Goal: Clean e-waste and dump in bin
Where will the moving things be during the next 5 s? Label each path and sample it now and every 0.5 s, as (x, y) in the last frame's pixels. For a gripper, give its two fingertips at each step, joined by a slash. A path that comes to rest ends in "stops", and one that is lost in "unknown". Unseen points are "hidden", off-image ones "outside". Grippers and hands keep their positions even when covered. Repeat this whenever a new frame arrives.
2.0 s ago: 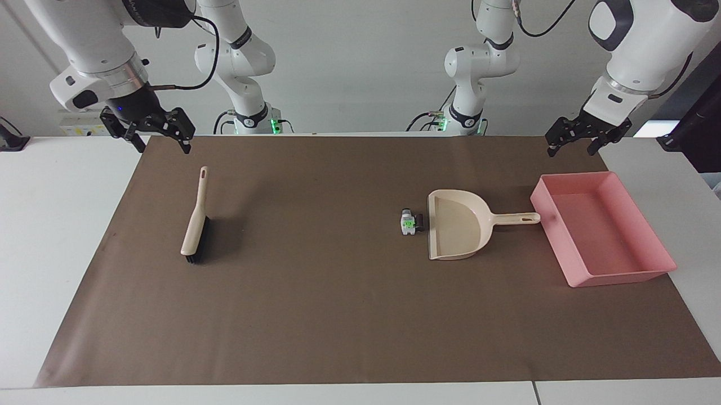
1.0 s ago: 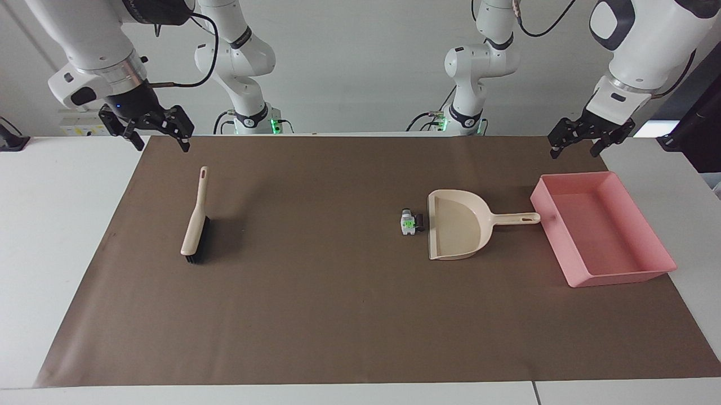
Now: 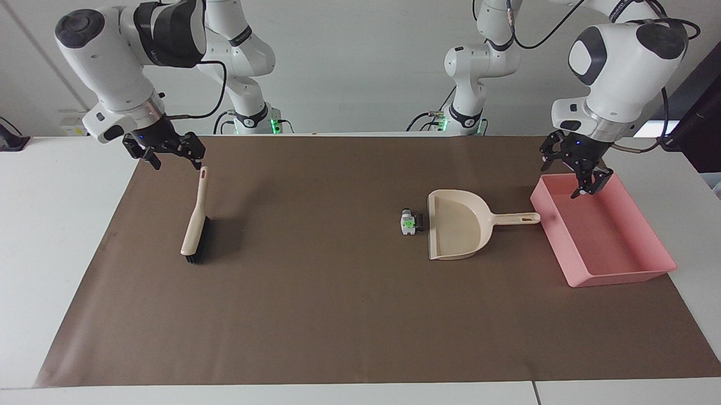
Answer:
beige hand brush: (197, 223) (197, 223) (197, 223) (197, 223) (197, 223) (196, 224) (211, 224) (258, 220) (308, 216) (358, 220) (393, 213)
robot's left gripper: (548, 169)/(577, 193) (529, 186)/(546, 212) (514, 202)/(524, 226) (505, 206)/(514, 228) (502, 206)/(511, 228) (501, 207)/(509, 228) (498, 212)/(503, 225) (504, 215)/(508, 224) (515, 212)/(518, 221) (507, 211)/(509, 221) (503, 210)/(505, 219)
robot's right gripper: (158, 166)/(196, 166) (171, 188)/(204, 187) (186, 192)/(216, 191) (187, 192)/(215, 191) (193, 193)/(214, 192) (201, 194)/(208, 194) (213, 193)/(222, 193) (258, 188)/(266, 188) (310, 187)/(319, 187) (352, 191)/(360, 192) (388, 186)/(396, 186)

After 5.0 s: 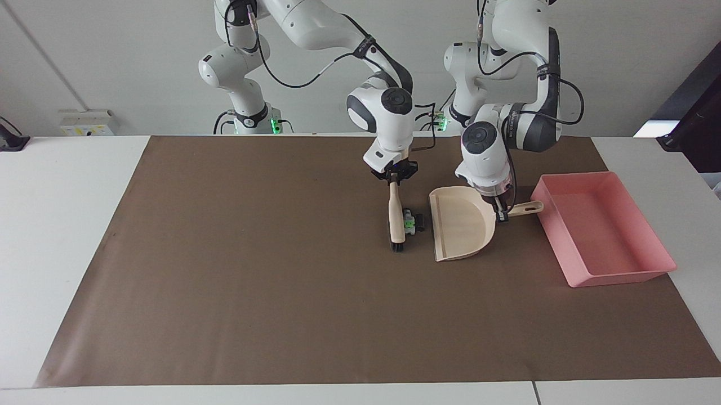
beige hand brush: (395, 211) (425, 201) (441, 197) (402, 179) (317, 201) (228, 230) (199, 232) stops
beige dustpan: (467, 222) (466, 221) (465, 222) (461, 223) (488, 212) (550, 202) (613, 196) (643, 204) (644, 207) (652, 194) (598, 192)
grey and green push-button switch: (409, 223) (436, 212) (455, 220) (450, 220) (475, 209) (536, 198) (600, 194) (617, 205) (576, 218) (562, 206) hidden
small black electronic component: (420, 223) (455, 224) (476, 233) (475, 234) (503, 223) (565, 214) (631, 208) (646, 213) (594, 224) (574, 237) hidden
robot's left gripper: (503, 209)/(505, 219) (501, 209)/(503, 218) (501, 214)/(503, 223) (497, 215)/(500, 224) (525, 201)/(529, 210) (596, 190)/(601, 200) (662, 182)/(669, 192) (701, 180)/(708, 191) (692, 179)/(698, 190) (708, 156)/(715, 167) (652, 163)/(658, 173)
robot's right gripper: (390, 184)/(398, 184) (421, 176)/(428, 175) (437, 171)/(445, 170) (409, 151)/(418, 150) (320, 164)/(329, 165) (229, 195)/(238, 195) (198, 199)/(206, 198) (201, 201)/(209, 200) (201, 199)/(209, 199) (196, 199)/(213, 198) (182, 201)/(213, 198)

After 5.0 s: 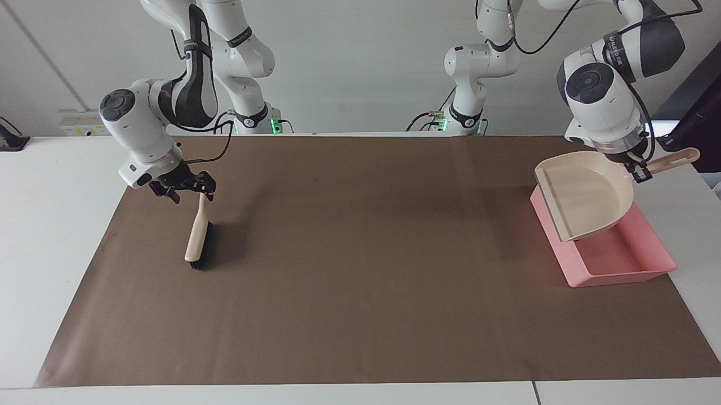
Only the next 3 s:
beige dustpan: (593, 192) (497, 204) (468, 212) (462, 216) stops
robot's left gripper: (641, 166)/(648, 176) (540, 191)/(543, 201) (504, 204)/(506, 213) (493, 209)/(495, 218) (501, 189)/(516, 208) (504, 186)/(537, 191) (542, 180)/(576, 177)
robot's right gripper: (180, 201)/(211, 199) (149, 203)/(186, 203) (122, 157)/(162, 164) (121, 150)/(161, 157) (127, 150)/(167, 156) (130, 150)/(170, 156) (135, 147)/(175, 153)

